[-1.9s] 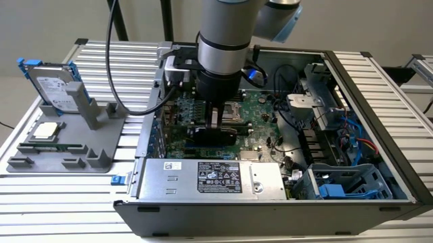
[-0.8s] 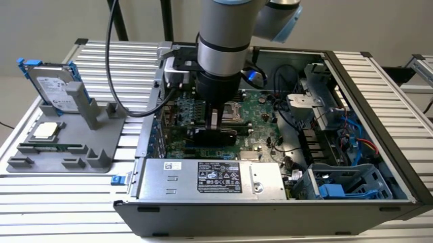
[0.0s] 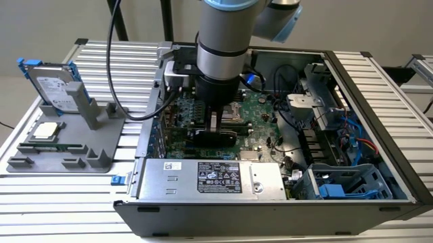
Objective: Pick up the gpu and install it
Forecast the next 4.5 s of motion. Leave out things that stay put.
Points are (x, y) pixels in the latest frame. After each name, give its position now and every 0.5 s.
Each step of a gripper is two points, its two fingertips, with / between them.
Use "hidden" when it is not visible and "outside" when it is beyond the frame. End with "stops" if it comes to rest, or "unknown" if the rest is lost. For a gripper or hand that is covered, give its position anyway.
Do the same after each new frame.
robot gripper: (212, 137)/(212, 132) (212, 137)/(212, 131) (212, 136)/(212, 129) (212, 136)/(212, 127) (212, 136)/(212, 125) (213, 132)/(213, 121) (213, 127)/(214, 116) (214, 123)/(214, 113) stops

